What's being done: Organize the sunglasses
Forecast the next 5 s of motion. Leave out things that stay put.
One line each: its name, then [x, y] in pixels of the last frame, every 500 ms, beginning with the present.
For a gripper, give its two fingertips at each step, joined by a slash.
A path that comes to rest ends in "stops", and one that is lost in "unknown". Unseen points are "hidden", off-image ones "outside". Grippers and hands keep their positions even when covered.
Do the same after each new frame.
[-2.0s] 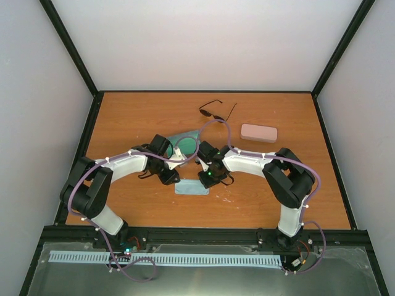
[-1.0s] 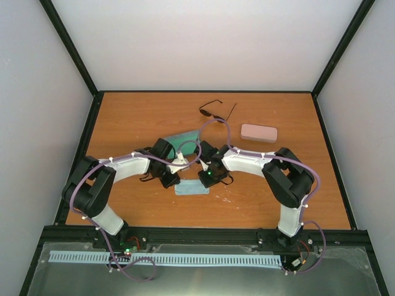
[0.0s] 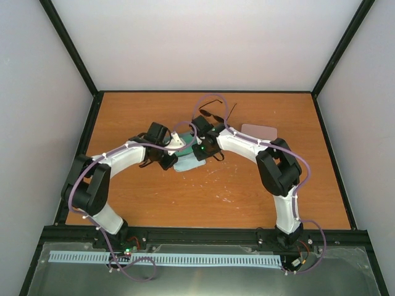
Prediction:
light blue cleaning cloth: [189, 162] [187, 155] [185, 150] stops
robot's left gripper: [176, 161]/[176, 161] [172, 151]/[172, 151] [171, 147]/[171, 147] [171, 147]/[171, 147] [169, 144]/[172, 147] [168, 146]/[171, 149] [164, 143]/[170, 148] [147, 126]/[157, 132] [134, 121]/[145, 126] [126, 120]/[137, 125] [125, 119]/[136, 124]
robot's right gripper: [202, 154]/[202, 154] [199, 144]/[199, 144] [199, 144]/[199, 143] [198, 145]/[199, 145] [198, 146]/[199, 145] [196, 145]/[202, 143] [201, 129]/[212, 128] [226, 104]/[233, 112] [203, 112]/[209, 122] [207, 110]/[212, 120] [212, 112]/[215, 123]

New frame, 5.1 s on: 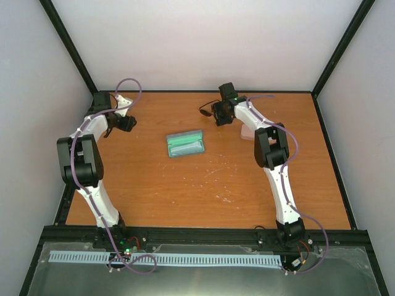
dark sunglasses: [217, 112] [215, 110] [213, 110] [217, 101] [206, 107] [201, 109] [207, 125] [213, 143] [204, 145] [195, 146] [194, 147]
robot's left gripper: [124, 119]/[135, 123] [124, 118]/[135, 122] [127, 118]/[137, 122] [144, 107]/[153, 111] [169, 90]/[175, 95] [182, 97]/[187, 101] [164, 109]/[170, 113] [170, 133]/[176, 136] [173, 141]/[178, 144] [175, 143]/[179, 145] [178, 142]/[181, 144]
robot's right gripper: [213, 112]/[216, 123] [213, 115]/[214, 119] [214, 118]/[215, 119] [221, 103]/[222, 103] [201, 111]/[202, 112] [192, 101]/[192, 101] [211, 133]/[211, 134] [210, 140]/[211, 140] [195, 144]/[196, 144] [193, 142]/[194, 144] [190, 144]/[191, 146]

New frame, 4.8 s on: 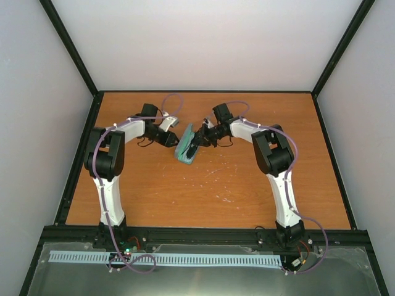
robot's right gripper: [191, 142]/[192, 143] [188, 141]/[192, 144] [195, 144]/[200, 147] [200, 143]/[202, 145] [198, 149]/[200, 150] [198, 148]/[200, 150] [197, 148]/[200, 150] [201, 141]/[202, 142] [194, 149]/[194, 149] [193, 145]/[195, 145] [210, 150]/[210, 151]

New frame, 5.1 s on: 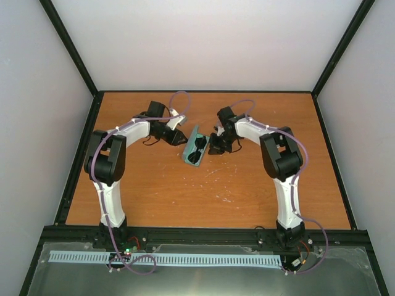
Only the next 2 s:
robot's left gripper: [184, 139]/[187, 141] [188, 139]/[192, 141] [201, 146]/[205, 150] [163, 106]/[179, 113] [138, 114]/[156, 118]
robot's right gripper: [209, 153]/[209, 153] [205, 152]/[205, 152] [204, 152]/[204, 153] [226, 131]/[246, 136] [237, 135]/[259, 140]

